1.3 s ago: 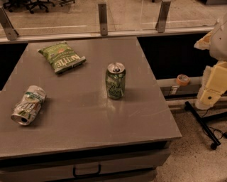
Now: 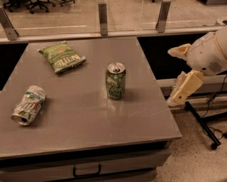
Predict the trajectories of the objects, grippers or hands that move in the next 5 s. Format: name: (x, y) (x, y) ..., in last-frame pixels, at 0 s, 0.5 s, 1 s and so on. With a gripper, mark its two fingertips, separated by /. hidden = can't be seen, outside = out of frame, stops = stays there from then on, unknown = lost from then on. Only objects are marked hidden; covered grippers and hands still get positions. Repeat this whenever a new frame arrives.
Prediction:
green soda can: (116, 81) (116, 81) (116, 81) (116, 81) (116, 81) (114, 82) (111, 82) (110, 82) (110, 84) (112, 90) (115, 95)
robot gripper: (168, 52)/(169, 104) (164, 54)/(164, 105) (151, 58)/(153, 106) (137, 62)/(139, 107) (126, 64)/(126, 105) (115, 68)/(111, 95) (107, 70)/(105, 93) (101, 71)/(105, 94) (98, 74)/(106, 98) (98, 82)/(109, 105) (98, 82)/(115, 110)

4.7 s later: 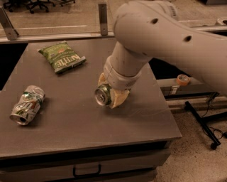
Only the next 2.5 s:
green soda can: (112, 92) (117, 97) (122, 102) (124, 104) (121, 101) (123, 103)
robot gripper: (98, 85)/(110, 107) (97, 81)/(118, 111) (97, 77)/(125, 116) (100, 72)/(131, 116) (111, 65)/(134, 110) (130, 55)/(145, 99)

